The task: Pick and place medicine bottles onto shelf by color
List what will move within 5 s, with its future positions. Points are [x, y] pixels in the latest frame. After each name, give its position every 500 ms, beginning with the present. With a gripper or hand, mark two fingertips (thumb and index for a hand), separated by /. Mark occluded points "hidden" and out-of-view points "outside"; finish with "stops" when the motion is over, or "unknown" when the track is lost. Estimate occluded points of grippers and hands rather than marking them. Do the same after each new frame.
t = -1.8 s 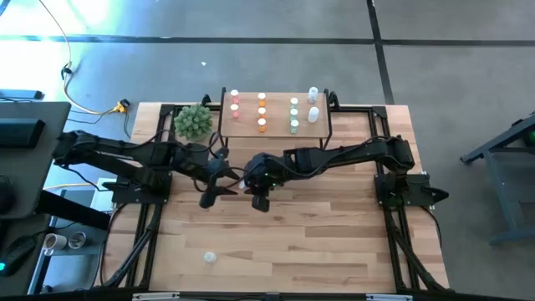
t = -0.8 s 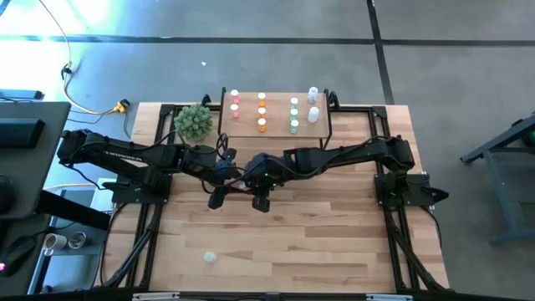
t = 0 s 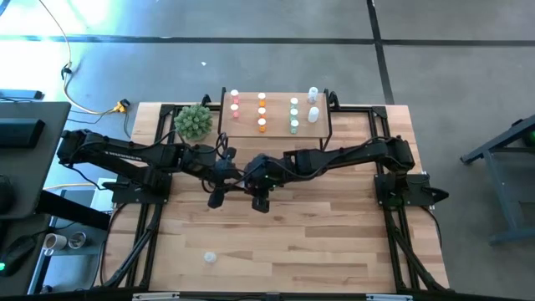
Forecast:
pink bottle with white cap: [242, 186] [243, 183] [238, 166] [231, 146] [223, 122] [228, 117] [235, 119] [235, 122] stops
robot's left gripper: [248, 184]/[246, 191] [247, 180]/[246, 187] [245, 177]/[244, 184] [237, 153]/[237, 160] [225, 118]/[227, 124] [227, 109]/[230, 115] [232, 119]/[234, 125] stops
robot's right gripper: [245, 190]/[246, 184] [245, 191]/[247, 181] [249, 184]/[250, 175] [259, 173]/[260, 163] [270, 156]/[273, 148] stops

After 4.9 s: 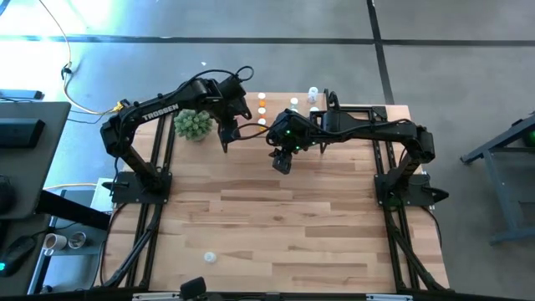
robot's left gripper: [233, 122]/[235, 127] [233, 121]/[235, 128] [232, 119]/[234, 127] [233, 120]/[235, 128] [227, 112]/[229, 121] [220, 118]/[222, 128] [217, 157]/[217, 167] [216, 191]/[214, 201] [211, 209]/[209, 219] [204, 222]/[202, 232] [201, 236]/[198, 246]
robot's right gripper: [270, 156]/[273, 147] [270, 156]/[273, 147] [270, 156]/[273, 147] [270, 156]/[273, 147] [272, 157]/[275, 148] [283, 158]/[285, 148] [293, 172]/[295, 161] [303, 172]/[306, 162] [309, 188]/[312, 178] stops

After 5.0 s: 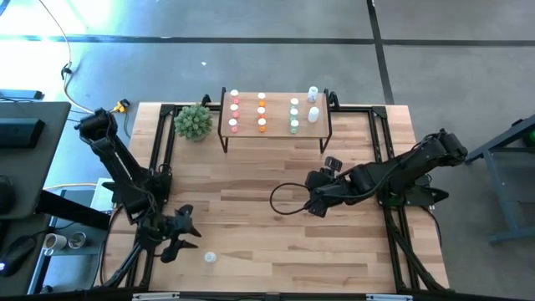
white medicine bottle: [210, 258] [210, 258] [210, 258] [210, 258] [210, 258] [211, 255] [213, 253] [216, 249] [220, 243] [233, 218] [244, 205]
robot's left gripper: [201, 236]/[198, 246] [204, 246]/[200, 256] [203, 247]/[199, 259] [204, 248]/[200, 260] [210, 251]/[207, 263] [214, 249]/[212, 261] [218, 247]/[217, 258] [220, 249]/[218, 257] [227, 242]/[226, 250] [243, 218]/[242, 227] [256, 200]/[255, 209]
robot's right gripper: [308, 189]/[312, 179] [308, 190]/[312, 180] [308, 190]/[312, 180] [309, 196]/[312, 186] [308, 196]/[311, 186] [306, 196]/[309, 187] [305, 197]/[308, 187] [304, 197]/[307, 187] [294, 201]/[296, 190] [291, 203]/[293, 192] [273, 196]/[275, 183]

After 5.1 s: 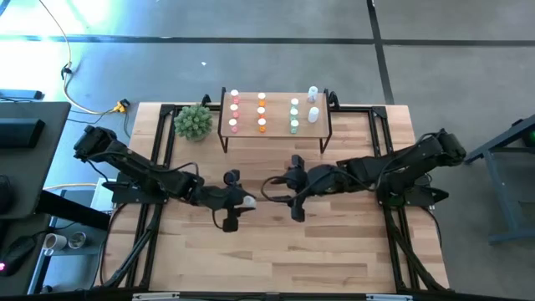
white medicine bottle: [246, 202] [246, 205] [248, 211] [249, 211] [251, 210] [251, 210] [251, 210] [251, 210] [254, 206] [272, 189] [289, 171]
robot's left gripper: [256, 198]/[255, 207] [252, 205]/[251, 213] [254, 208]/[254, 216] [257, 209]/[257, 217] [260, 208]/[260, 217] [260, 208]/[260, 217] [260, 207]/[260, 216] [260, 208]/[260, 218] [260, 208]/[260, 218] [261, 205]/[260, 219] [257, 202]/[256, 216]
robot's right gripper: [271, 197]/[272, 184] [259, 207]/[260, 194] [253, 215]/[253, 203] [251, 215]/[251, 202] [252, 216]/[252, 204] [252, 215]/[252, 207] [252, 215]/[252, 208] [253, 215]/[253, 208] [253, 216]/[253, 208] [258, 210]/[259, 202] [270, 182]/[272, 174]

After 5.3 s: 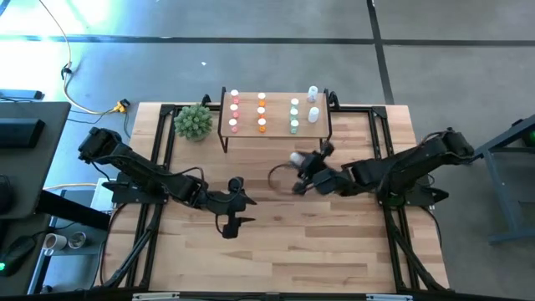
white medicine bottle: [299, 161] [312, 141] [317, 130] stops
robot's left gripper: [256, 205]/[255, 218] [257, 205]/[256, 219] [257, 204]/[255, 218] [257, 204]/[256, 218] [256, 204]/[255, 218] [256, 204]/[255, 218] [254, 201]/[252, 216] [238, 200]/[235, 214] [225, 193]/[221, 207] [218, 184]/[214, 197] [218, 176]/[216, 189]
robot's right gripper: [289, 161]/[293, 155] [310, 135]/[316, 130] [311, 131]/[316, 127] [311, 127]/[316, 123] [311, 127]/[316, 122] [310, 125]/[317, 120] [312, 123]/[319, 117] [323, 150]/[325, 140] [324, 171]/[327, 160] [326, 178]/[328, 168] [333, 174]/[335, 164]

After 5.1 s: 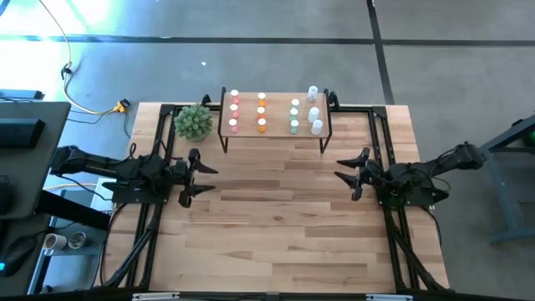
human hand: outside outside outside outside outside outside outside outside [0, 270]/[9, 266] [0, 258]/[11, 255] [0, 251]/[13, 247]
robot's right gripper: [334, 172]/[336, 162] [335, 170]/[337, 160] [337, 161]/[342, 152] stops

